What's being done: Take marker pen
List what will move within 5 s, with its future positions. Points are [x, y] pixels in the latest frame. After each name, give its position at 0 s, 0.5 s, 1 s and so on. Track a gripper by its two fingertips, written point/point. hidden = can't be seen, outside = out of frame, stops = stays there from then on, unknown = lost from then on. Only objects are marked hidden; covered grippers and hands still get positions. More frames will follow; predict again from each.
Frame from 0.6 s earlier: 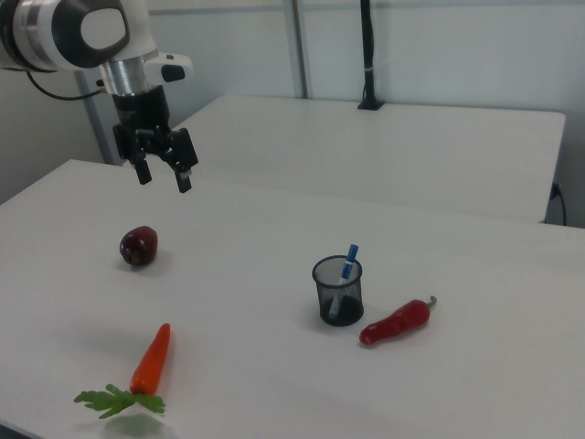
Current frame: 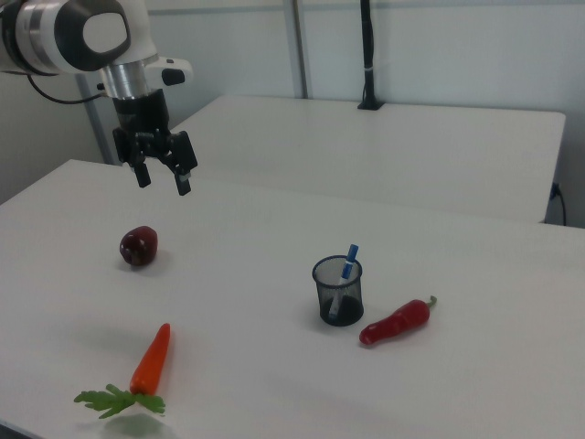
blue and white marker pen: [344, 281] [344, 281] [344, 281] [344, 281] [346, 283] [348, 284] [348, 272] [344, 233] [303, 214] [236, 216] [219, 251]
gripper: [186, 194]/[149, 187] [230, 193]/[195, 184] [321, 219]/[288, 205] [364, 243]/[330, 229] [373, 256]/[347, 247] [367, 258]/[356, 255] [364, 252]/[358, 250] [364, 207]/[357, 205] [333, 169]/[326, 167] [246, 187]/[240, 185] [217, 235]/[211, 233]

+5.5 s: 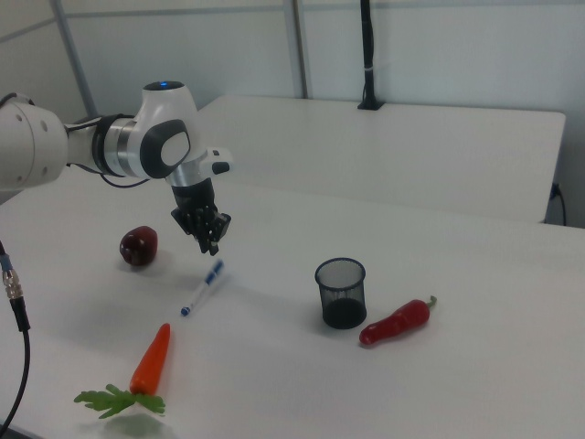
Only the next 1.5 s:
gripper: [216, 255]/[208, 253] [224, 247]/[194, 241] [196, 199]/[160, 194] [173, 178]/[135, 172]

